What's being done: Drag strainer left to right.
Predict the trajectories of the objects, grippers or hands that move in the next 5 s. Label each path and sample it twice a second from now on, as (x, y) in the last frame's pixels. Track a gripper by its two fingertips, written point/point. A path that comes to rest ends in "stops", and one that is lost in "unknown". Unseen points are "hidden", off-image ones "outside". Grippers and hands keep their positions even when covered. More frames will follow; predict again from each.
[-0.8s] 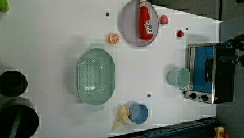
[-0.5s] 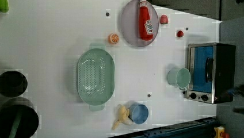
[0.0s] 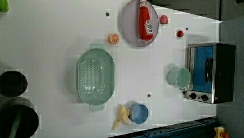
green oval strainer: (96, 77) (96, 77) (96, 77) (96, 77) (98, 78) (100, 76) (106, 75) (116, 75) (129, 74) (143, 73) (155, 72)
black two-finger gripper: outside (180, 67)/(190, 87) (129, 73)/(138, 94) (99, 71)/(105, 92) (98, 71)/(101, 88) (101, 68)/(104, 85) (108, 66)/(110, 84) (117, 67)/(118, 84) (130, 66)/(131, 83) (145, 65)/(145, 81) (156, 64)/(156, 79)

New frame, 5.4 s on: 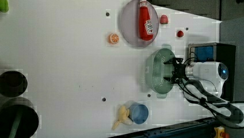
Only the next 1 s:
black two-finger gripper: (164, 63)/(164, 78) (168, 66)/(169, 81) (168, 72)/(174, 87)

